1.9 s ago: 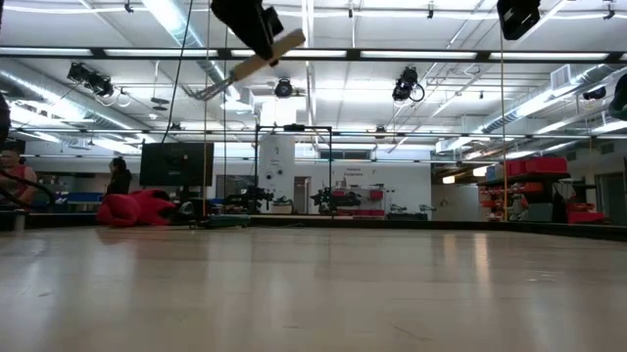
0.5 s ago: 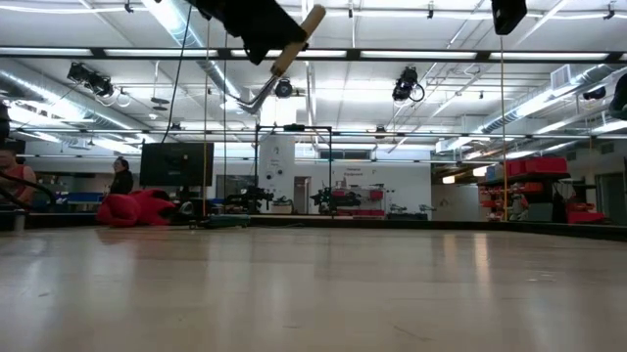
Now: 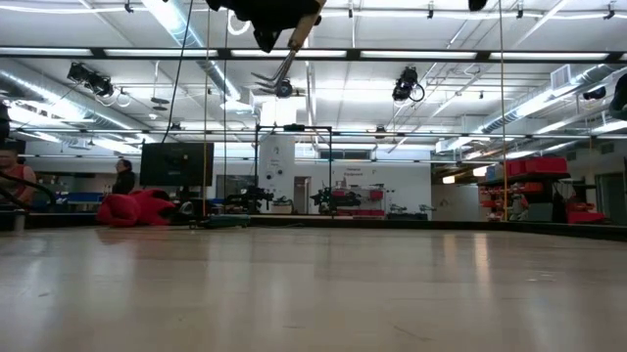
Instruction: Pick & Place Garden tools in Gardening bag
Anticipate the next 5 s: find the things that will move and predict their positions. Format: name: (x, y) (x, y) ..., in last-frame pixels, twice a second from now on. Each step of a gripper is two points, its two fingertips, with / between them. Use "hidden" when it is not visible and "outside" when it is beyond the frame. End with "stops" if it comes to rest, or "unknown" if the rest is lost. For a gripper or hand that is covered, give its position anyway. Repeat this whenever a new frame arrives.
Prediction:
hand rake with wooden handle: (293, 44) (312, 19) (315, 14) stops
robot's left gripper: (319, 16)/(317, 7) outside outside outside outside outside outside outside outside outside outside

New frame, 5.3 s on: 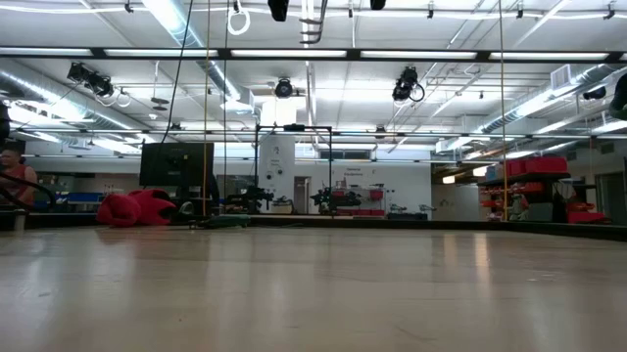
hand rake with wooden handle: (315, 14) (329, 10) (346, 10) (363, 11) (405, 11) (444, 9) (482, 10) (513, 8) (533, 8) (529, 6) (551, 5)

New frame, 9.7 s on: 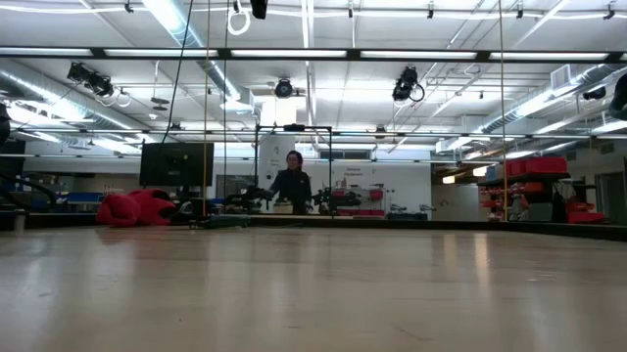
robot's left gripper: outside outside outside outside outside outside outside outside (303, 35)/(304, 33) (282, 77)/(287, 70) (263, 108)/(271, 100)
robot's right gripper: outside outside outside outside outside outside outside (438, 25)/(436, 31) (433, 40)/(432, 45) (431, 44)/(431, 49) (429, 35)/(429, 48)

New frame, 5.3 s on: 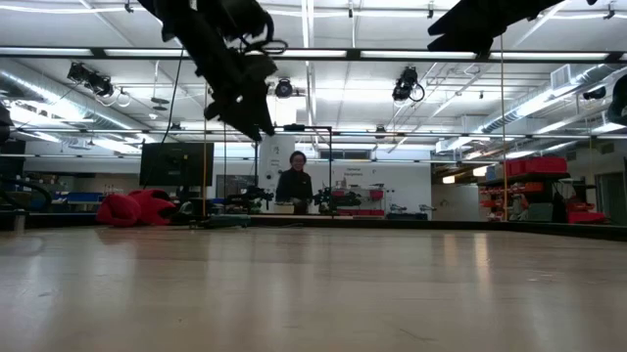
green pruning shears: (220, 222) (220, 222) (220, 222) (220, 222) (220, 222) (220, 222) (220, 222) (220, 222) (229, 213) (251, 189) (273, 166)
robot's left gripper: (261, 140)/(273, 134) (223, 190)/(240, 187) (224, 201)/(238, 201) (225, 215)/(239, 215) (222, 224)/(235, 225) (222, 230)/(236, 231) (226, 230)/(235, 231) (227, 231)/(233, 231) (229, 231)/(232, 231) (240, 218)/(243, 218) (285, 176)/(288, 174)
robot's right gripper: (428, 33)/(429, 48) (424, 19)/(426, 41) (422, 26)/(428, 48) (422, 28)/(429, 49) (422, 30)/(430, 50) (423, 31)/(430, 51) stops

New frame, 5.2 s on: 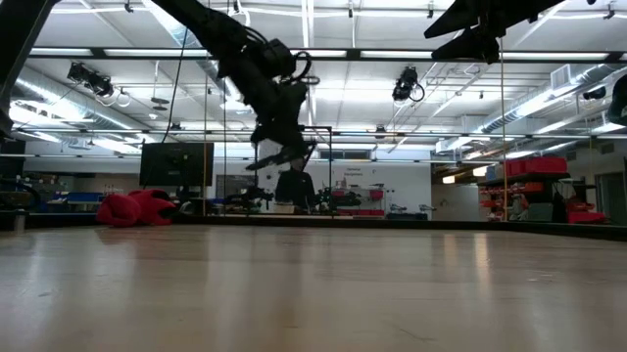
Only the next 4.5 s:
green pruning shears: (282, 156) (310, 112) (333, 70) (351, 37) (361, 22) (363, 25) (363, 32) stops
robot's left gripper: (303, 153)/(306, 150) (332, 97)/(334, 93) (351, 48)/(350, 42) (362, 3)/outside outside outside outside outside (377, 1)/outside (377, 3)/outside
robot's right gripper: (424, 36)/(432, 55) (421, 25)/(428, 46) (418, 8)/(425, 30) outside/(426, 19) outside/(426, 10) outside/(398, 1) outside outside/(382, 10) outside/(378, 11) outside/(376, 7)

